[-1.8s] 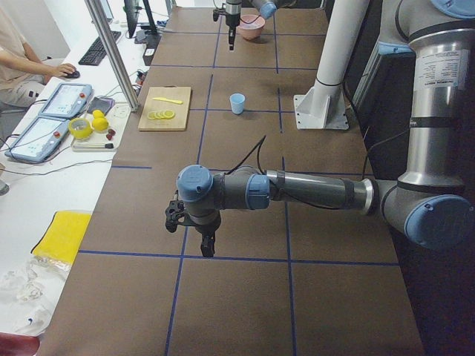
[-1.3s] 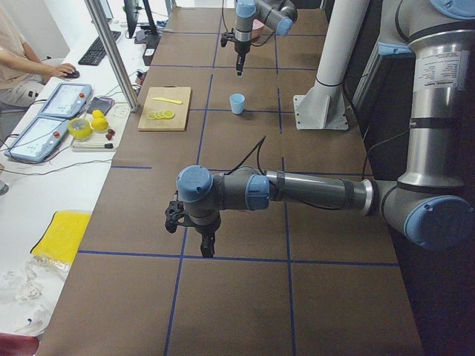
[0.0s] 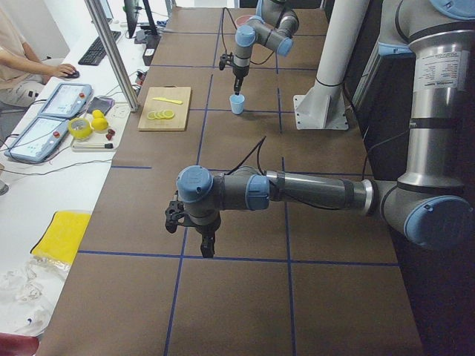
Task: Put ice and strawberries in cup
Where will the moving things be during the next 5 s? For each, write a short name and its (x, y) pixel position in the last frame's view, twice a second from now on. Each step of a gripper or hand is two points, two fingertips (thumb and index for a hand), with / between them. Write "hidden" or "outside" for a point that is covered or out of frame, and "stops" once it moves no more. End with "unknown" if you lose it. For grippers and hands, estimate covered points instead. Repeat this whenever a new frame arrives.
left gripper: (207, 257)/(209, 253) (206, 256)/(209, 252) (205, 255)/(208, 251) (198, 247)/(201, 244) (194, 243)/(197, 240) (189, 241)/(192, 236) (192, 236)/(195, 231) (200, 229)/(203, 225) (208, 223)/(210, 218) (218, 216)/(220, 211) (228, 209)/(230, 205)
right gripper: (237, 96)/(237, 93) (230, 90)/(230, 87) (222, 84)/(223, 81) (207, 48)/(208, 45) (213, 18)/(213, 15) outside outside outside outside outside outside
human hand on the left: (47, 78)/(45, 83) (47, 70)/(48, 74) (47, 62)/(51, 65) (14, 12)/(12, 9) (9, 6)/(4, 2) stops

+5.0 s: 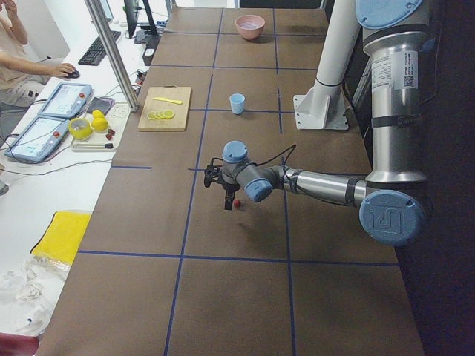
red strawberry: (237, 203) (237, 203) (237, 203) (237, 203) (236, 200) (233, 189) (230, 167) (227, 137) (230, 114) (232, 95) hidden
left gripper: (228, 209)/(229, 205) (231, 212)/(232, 206) (233, 212)/(235, 206) (234, 209)/(236, 205) (234, 204)/(236, 200) (232, 192)/(233, 189) (229, 169)/(230, 166) (227, 139)/(227, 137) (230, 116)/(230, 113) (233, 97)/(233, 94) (234, 98)/(234, 95)
human hand on the left: (7, 6)/(4, 2) (6, 7)/(3, 3) (6, 7)/(2, 4) (6, 7)/(2, 3) (6, 7)/(2, 3) (7, 7)/(3, 3) (7, 7)/(3, 3) (7, 7)/(3, 3) (10, 11)/(8, 6) (16, 17)/(15, 11) (30, 32)/(32, 27)

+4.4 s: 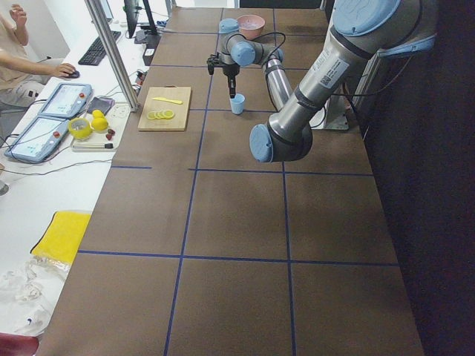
left gripper: (232, 97)/(232, 94) (234, 98)/(234, 95) (235, 98)/(235, 96) (237, 99)/(237, 96) (222, 121)/(221, 117) (198, 155)/(195, 152) (177, 198)/(173, 194) (179, 233)/(178, 228) (180, 267)/(184, 261) (183, 269)/(187, 263) (186, 271)/(189, 265)
human hand on the right: (67, 76)/(73, 73) (67, 74)/(74, 71) (67, 72)/(74, 69) (67, 70)/(74, 67) (63, 60)/(69, 59) (61, 53)/(66, 53) outside outside outside outside outside
human hand on the left: (13, 14)/(12, 8) (28, 29)/(29, 24) (43, 44)/(46, 39) (58, 60)/(63, 55) (58, 54)/(65, 52) (58, 49)/(65, 49) outside outside outside outside outside

